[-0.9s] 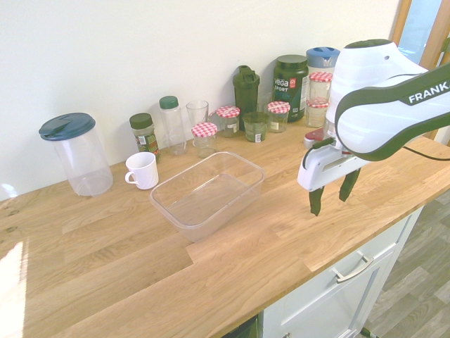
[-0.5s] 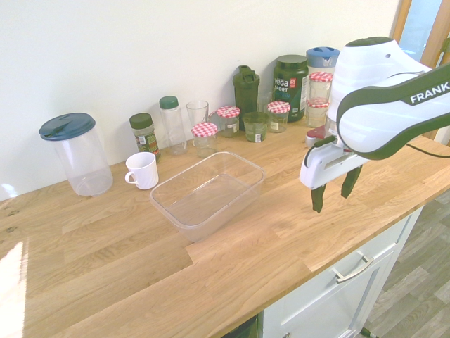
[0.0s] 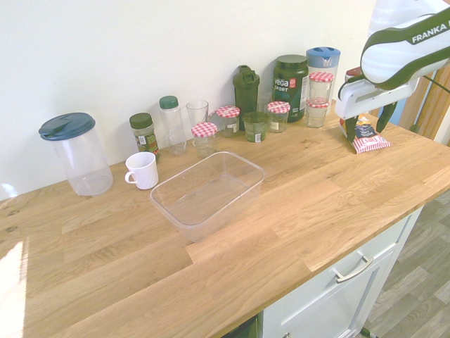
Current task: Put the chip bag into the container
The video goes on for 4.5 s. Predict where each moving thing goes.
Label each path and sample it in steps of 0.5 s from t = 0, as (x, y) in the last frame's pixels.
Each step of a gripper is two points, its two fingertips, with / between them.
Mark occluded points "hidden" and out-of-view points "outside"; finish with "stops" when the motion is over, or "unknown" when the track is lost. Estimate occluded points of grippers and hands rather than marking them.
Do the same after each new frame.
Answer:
red and white striped chip bag: (364, 134) (364, 134) (364, 134) (364, 134) (365, 133) (348, 132) (319, 132) (290, 131) (250, 145) (220, 160)
robot gripper: (351, 142)/(378, 132) (352, 124)/(378, 116) (348, 125)/(372, 116) (349, 128)/(368, 120) (353, 131)/(365, 126) (338, 129)/(346, 126) (311, 125)/(316, 123) (283, 121)/(287, 119) (242, 135)/(245, 133) (210, 150)/(214, 148)

